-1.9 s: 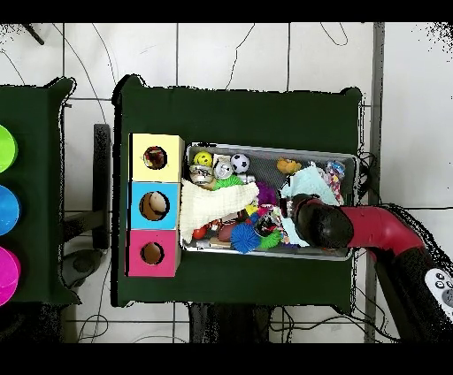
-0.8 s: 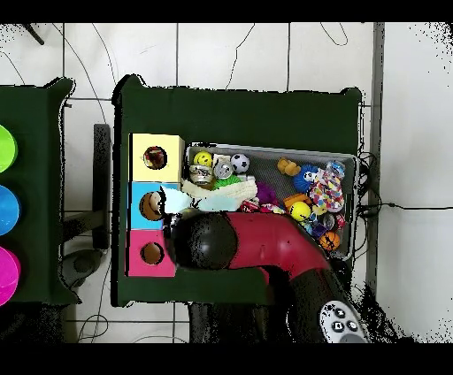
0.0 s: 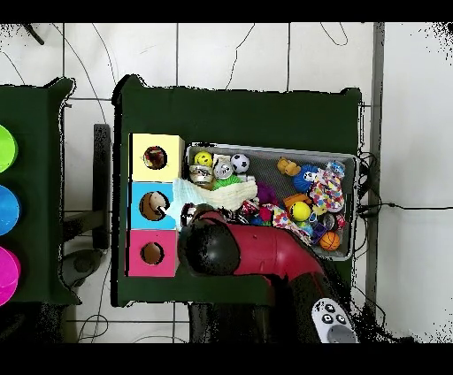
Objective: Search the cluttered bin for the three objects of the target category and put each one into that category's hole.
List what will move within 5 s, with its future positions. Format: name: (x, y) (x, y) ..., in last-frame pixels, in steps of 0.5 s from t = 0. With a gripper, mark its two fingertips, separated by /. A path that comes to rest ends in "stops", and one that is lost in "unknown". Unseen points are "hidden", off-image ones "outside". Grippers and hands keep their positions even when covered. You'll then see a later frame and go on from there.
gripper: (199, 205)/(215, 207) (217, 206)/(233, 210) (239, 200)/(254, 204) (272, 187)/(287, 191) (278, 185)/(292, 189) (268, 197)/(282, 199) (282, 208)/(296, 210) (279, 219)/(293, 220) (267, 225)/(280, 225) (274, 223)/(274, 223) (274, 222)/(274, 222)

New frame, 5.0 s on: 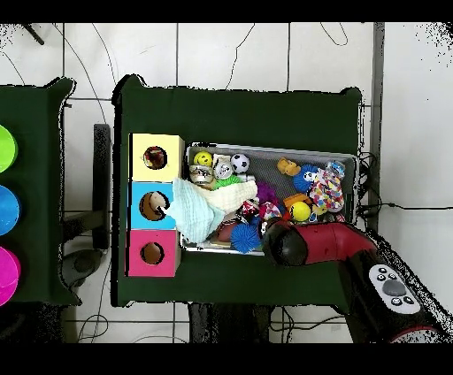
colorful polka-dot cloth: (282, 224) (273, 220) (258, 214) (229, 210) (194, 203) (183, 197) (176, 189) (171, 184) (161, 177) (160, 164) (169, 150)
gripper: (274, 222)/(274, 222) (275, 225)/(275, 225) (262, 218)/(262, 218) (224, 211)/(224, 211) (193, 208)/(193, 208) (182, 199)/(182, 199) (177, 189)/(177, 189) (171, 188)/(171, 188) (160, 180)/(160, 180) (162, 165)/(162, 165) (174, 154)/(174, 154)

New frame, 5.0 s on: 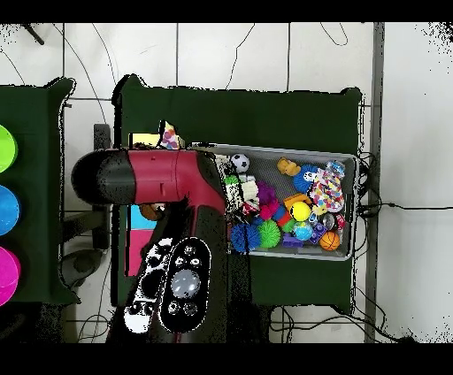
colorful polka-dot cloth: (168, 151) (172, 147) (166, 148) (155, 150) (152, 151) (157, 150) (165, 144) (167, 144) (170, 147) (166, 150) (159, 153)
gripper: (171, 155)/(171, 155) (175, 153)/(175, 153) (170, 152)/(170, 152) (158, 155)/(158, 155) (155, 154)/(155, 154) (158, 153)/(158, 153) (160, 146)/(160, 146) (162, 146)/(162, 146) (165, 153)/(165, 153) (164, 159)/(164, 159) (160, 161)/(160, 161)

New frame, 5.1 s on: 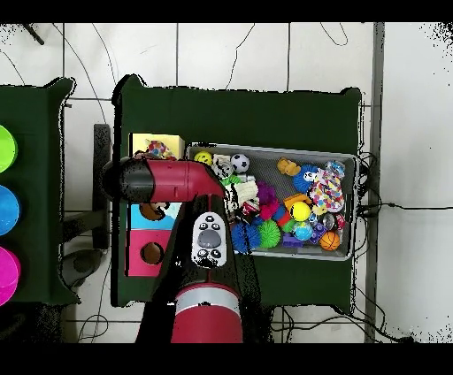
gripper: (160, 162)/(160, 162) (159, 161)/(159, 161) (160, 157)/(160, 157) (160, 153)/(160, 153) (156, 152)/(164, 155) (155, 151)/(165, 156) (155, 152)/(165, 156) (156, 152)/(166, 157) (155, 154)/(166, 159) (153, 157)/(165, 162) (154, 158)/(166, 163)

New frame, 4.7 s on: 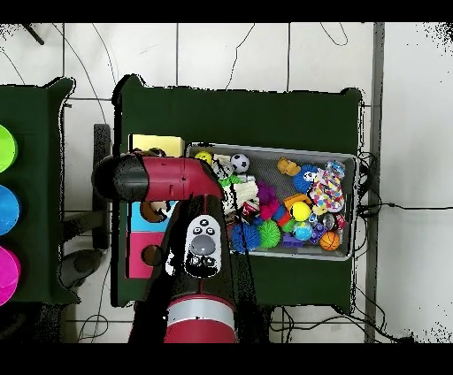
gripper: (153, 157)/(165, 162) (154, 158)/(166, 163) (154, 158)/(166, 163) (156, 160)/(164, 164) (170, 170)/(170, 170) (186, 166)/(186, 166) (250, 158)/(250, 158) (292, 157)/(292, 157) (291, 156)/(291, 156) (287, 149)/(287, 149) (307, 152)/(307, 152)

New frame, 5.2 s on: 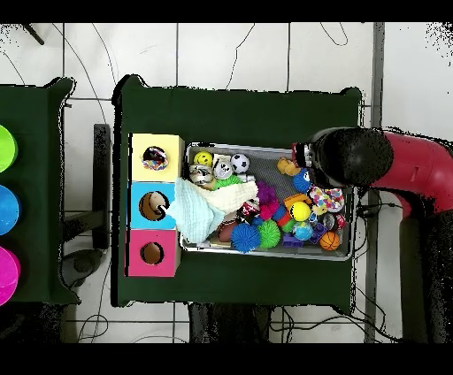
gripper: (315, 150)/(315, 150) (327, 154)/(327, 154) (338, 159)/(338, 159) (333, 154)/(349, 151) (331, 154)/(348, 151) (323, 155)/(339, 152) (316, 161)/(331, 158) (316, 166)/(331, 163) (320, 168)/(335, 165) (322, 172)/(336, 168) (321, 174)/(335, 170)

